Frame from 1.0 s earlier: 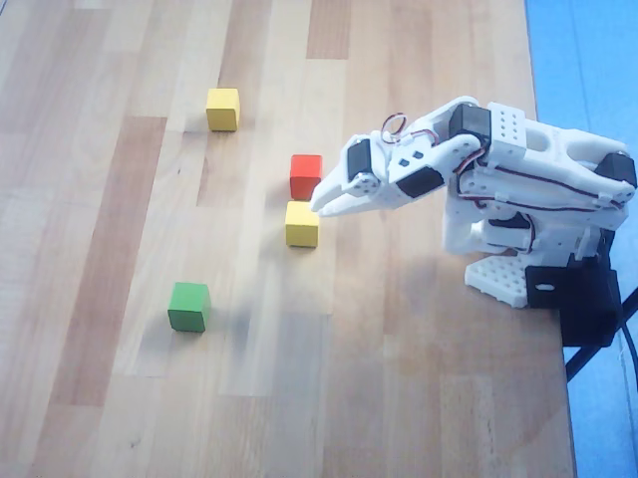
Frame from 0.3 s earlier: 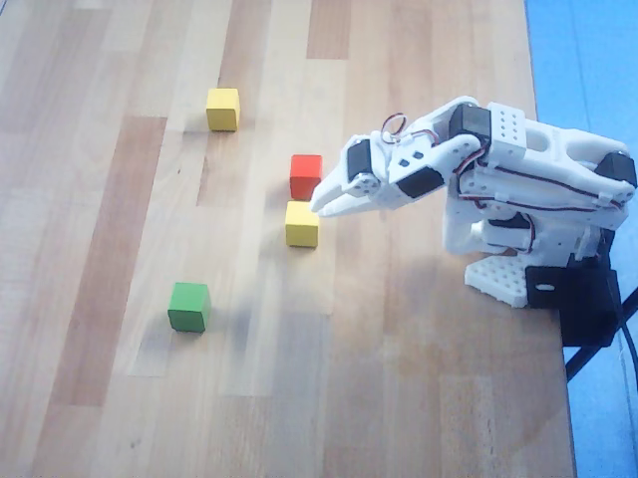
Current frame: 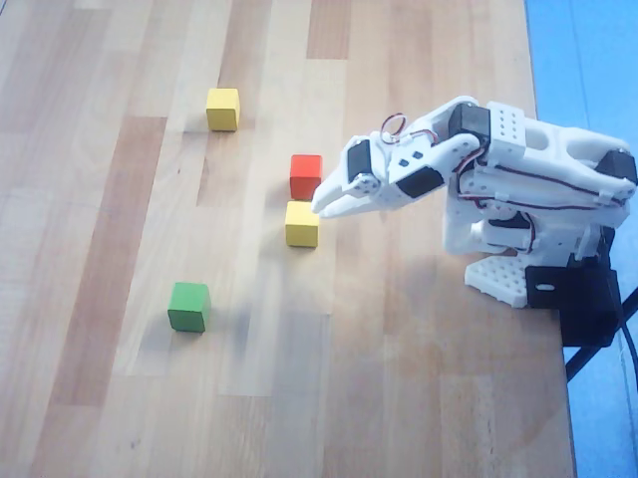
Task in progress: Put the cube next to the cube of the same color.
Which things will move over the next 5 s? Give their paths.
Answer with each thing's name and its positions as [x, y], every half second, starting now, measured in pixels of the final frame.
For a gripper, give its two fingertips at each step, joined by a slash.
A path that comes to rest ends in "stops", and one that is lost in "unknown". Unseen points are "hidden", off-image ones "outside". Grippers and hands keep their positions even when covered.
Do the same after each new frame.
yellow cube: [302, 224] [302, 224] [302, 224] [302, 224] [302, 224] [302, 224] [298, 211] [287, 178] [276, 145] [255, 127] [225, 118]
white robot gripper: [313, 210]/[321, 215] [285, 162]/[292, 168] [305, 185]/[329, 185] [274, 214]/[333, 208] [250, 209]/[316, 208] [260, 212]/[325, 210] [268, 204]/[328, 200] [260, 174]/[314, 171] [252, 144]/[299, 141] [232, 125]/[275, 125] [203, 113]/[245, 117]

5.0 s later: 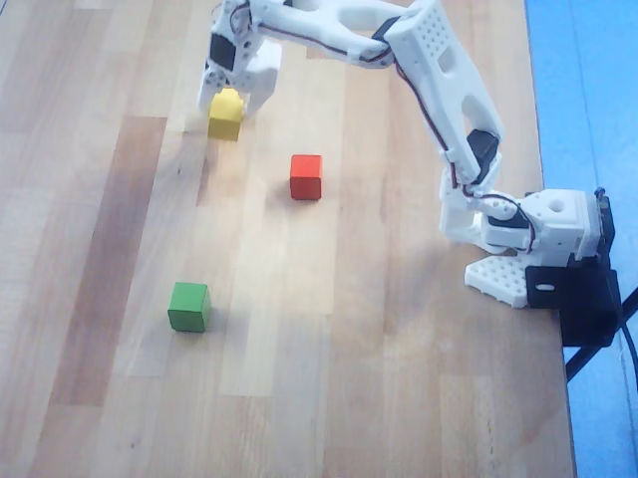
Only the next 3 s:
yellow cube: [225, 118] [221, 134] [213, 134] stops
white robot gripper: [203, 113]/[245, 117] [201, 134]/[242, 134] [172, 125]/[235, 137] [178, 104]/[245, 118] [200, 100]/[261, 116] [280, 186]/[293, 194] [296, 196]/[306, 204]

